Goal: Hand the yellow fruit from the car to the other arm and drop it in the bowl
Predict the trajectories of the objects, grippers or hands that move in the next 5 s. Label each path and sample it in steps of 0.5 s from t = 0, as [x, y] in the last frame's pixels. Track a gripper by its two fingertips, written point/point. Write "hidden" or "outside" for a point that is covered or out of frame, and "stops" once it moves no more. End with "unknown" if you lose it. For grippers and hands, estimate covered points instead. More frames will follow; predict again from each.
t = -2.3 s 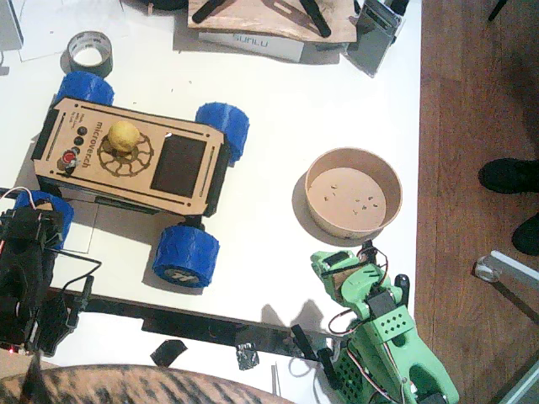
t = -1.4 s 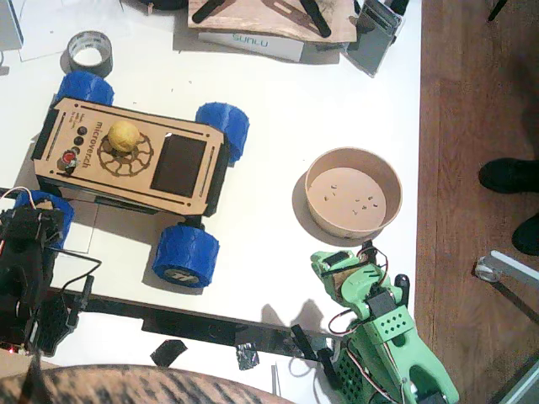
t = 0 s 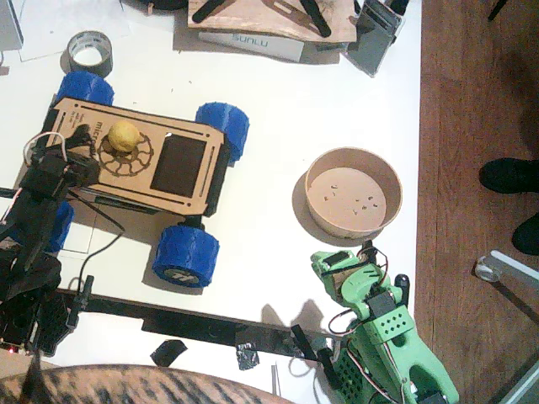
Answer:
yellow fruit: [124, 136] [124, 136] [124, 136] [124, 136] [124, 136] [126, 132] [127, 132] [128, 134] [126, 128] [115, 117] [134, 178]
left gripper: [87, 127]/[98, 164] [95, 121]/[107, 159] [101, 118]/[112, 157] [105, 116]/[116, 155] [107, 114]/[118, 154] [116, 111]/[127, 150] [122, 109]/[132, 148] [123, 115]/[132, 148] [121, 115]/[129, 142] [108, 104]/[117, 132] [124, 164]/[137, 194]
right gripper: [312, 257]/[314, 265] [313, 256]/[315, 265] [314, 255]/[315, 264] [314, 255]/[316, 263] [316, 255]/[317, 263] [317, 254]/[318, 263] [317, 254]/[318, 263] [317, 254]/[318, 263] [317, 254]/[318, 263] [318, 250]/[319, 259] [290, 237]/[295, 244]

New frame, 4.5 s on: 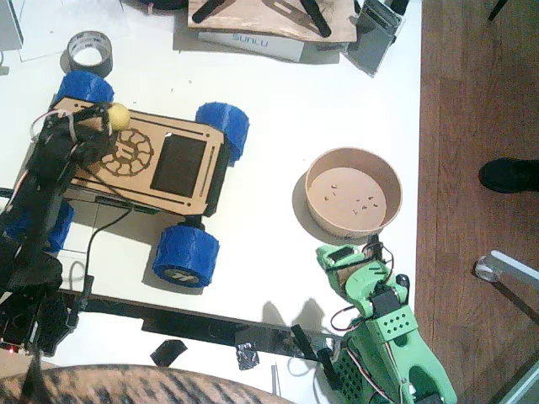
yellow fruit: [115, 117] [134, 178] [170, 240] [187, 264] stops
left gripper: [108, 104]/[117, 132] [124, 164]/[137, 194] [164, 225]/[173, 253] [182, 249]/[189, 276] stops
right gripper: [318, 250]/[319, 259] [290, 237]/[295, 244] [244, 277]/[249, 274] [218, 313]/[223, 288] [204, 316]/[216, 287] [191, 299]/[213, 279] [179, 286]/[198, 263] [177, 281]/[198, 261] [188, 277]/[218, 261] [190, 271]/[224, 257] [179, 261]/[211, 246]

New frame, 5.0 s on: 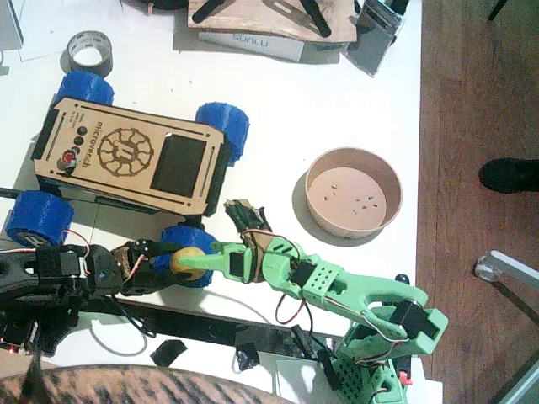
yellow fruit: [189, 263] [189, 263] [189, 264] [189, 264] [189, 264] [196, 261] [211, 255] [233, 246] [276, 219] [298, 200] [307, 189]
left gripper: [184, 248]/[190, 276] [184, 248]/[190, 276] [184, 248]/[190, 276] [183, 247]/[190, 277] [183, 246]/[190, 278] [180, 240]/[190, 278] [173, 227]/[190, 276] [165, 217]/[186, 269] [154, 219]/[162, 239] [103, 210]/[107, 219] [63, 207]/[69, 215]
right gripper: [179, 261]/[211, 246] [173, 257]/[206, 246] [168, 262]/[200, 253] [171, 263]/[198, 256] [174, 265]/[196, 259] [182, 263]/[201, 258] [199, 257]/[215, 254] [220, 245]/[236, 246] [266, 211]/[279, 222] [291, 187]/[300, 205] [304, 175]/[309, 196]

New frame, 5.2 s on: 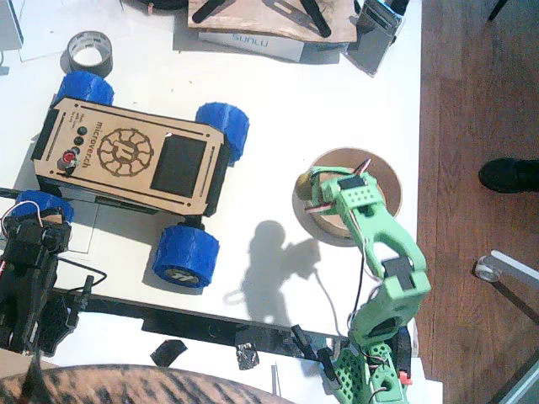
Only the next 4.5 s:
yellow fruit: [311, 186] [330, 182] [345, 180] [335, 197] [352, 181] [362, 175] stops
right gripper: [310, 171]/[313, 194] [327, 168]/[328, 194] [334, 170]/[345, 191] [336, 172]/[355, 190] [331, 177]/[349, 191] [322, 190]/[333, 201] [314, 206]/[319, 217] [306, 223]/[308, 234] [304, 245]/[306, 253] [302, 262]/[303, 270]

